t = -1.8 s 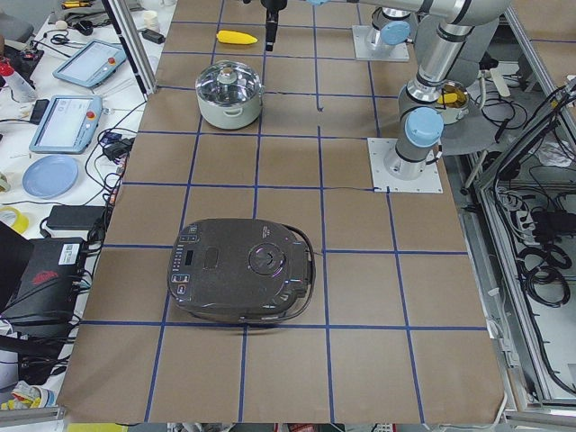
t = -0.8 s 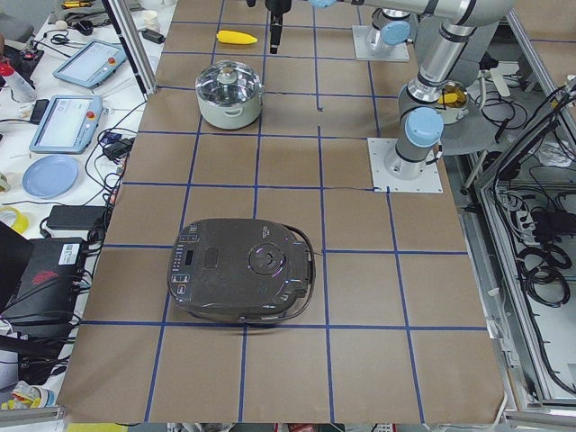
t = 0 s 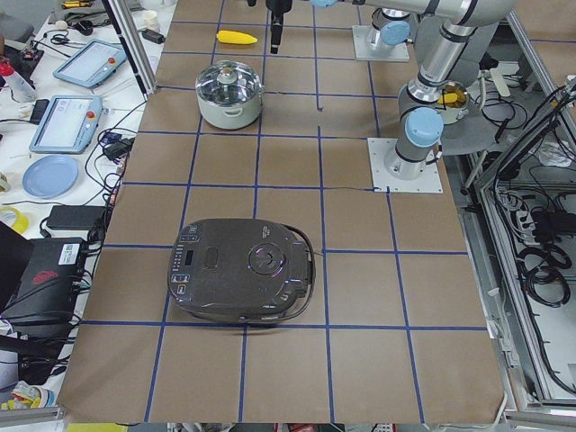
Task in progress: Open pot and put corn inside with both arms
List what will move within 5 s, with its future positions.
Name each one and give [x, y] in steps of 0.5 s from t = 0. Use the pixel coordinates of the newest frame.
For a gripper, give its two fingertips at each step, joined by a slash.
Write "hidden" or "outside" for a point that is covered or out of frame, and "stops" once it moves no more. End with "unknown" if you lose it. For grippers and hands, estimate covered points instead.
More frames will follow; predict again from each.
robot's left gripper: [274, 56]/[274, 39] [273, 56]/[274, 39] [274, 57]/[274, 40] [272, 59]/[272, 42] [259, 67]/[259, 51] [230, 77]/[230, 60] [225, 77]/[223, 61] [226, 83]/[225, 68] [226, 86]/[225, 73] [225, 82]/[224, 74] [215, 91]/[214, 82]
robot's right gripper: outside outside outside outside outside outside outside outside [238, 8]/outside [230, 34]/[233, 23] [229, 48]/[232, 37]

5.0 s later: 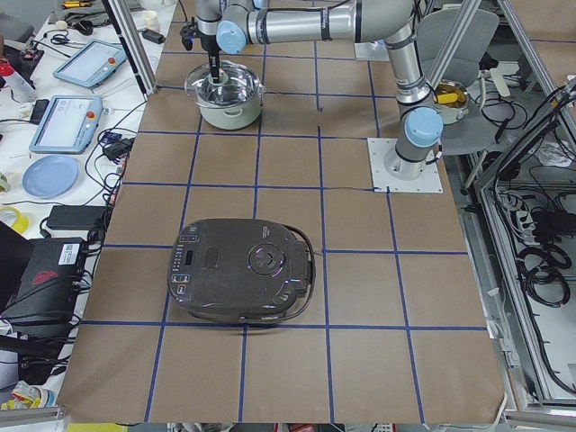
glass pot lid: [219, 85] [219, 114] [223, 140] [236, 157] [249, 175] [251, 177] stops
yellow corn cob: hidden hidden [236, 36] [235, 35] [233, 35] [231, 54] [229, 72] [228, 84] [229, 88] [229, 92] [229, 95]
robot's left gripper: [216, 88]/[215, 79] [214, 113]/[214, 104] [217, 144]/[220, 134] [229, 165]/[232, 154] [247, 175]/[249, 165] [251, 179]/[253, 169] [250, 180]/[253, 170] [248, 182]/[252, 163] [242, 160]/[246, 140] [251, 108]/[254, 89] [265, 72]/[266, 54]
robot's right gripper: [229, 47]/[232, 36] [230, 48]/[232, 41] [228, 37]/[229, 33] [222, 31]/[222, 27] [225, 49]/[226, 44] [219, 68]/[220, 63] [220, 88]/[221, 83] [219, 92]/[220, 85] [222, 88]/[224, 74] [222, 37]/[223, 24] outside

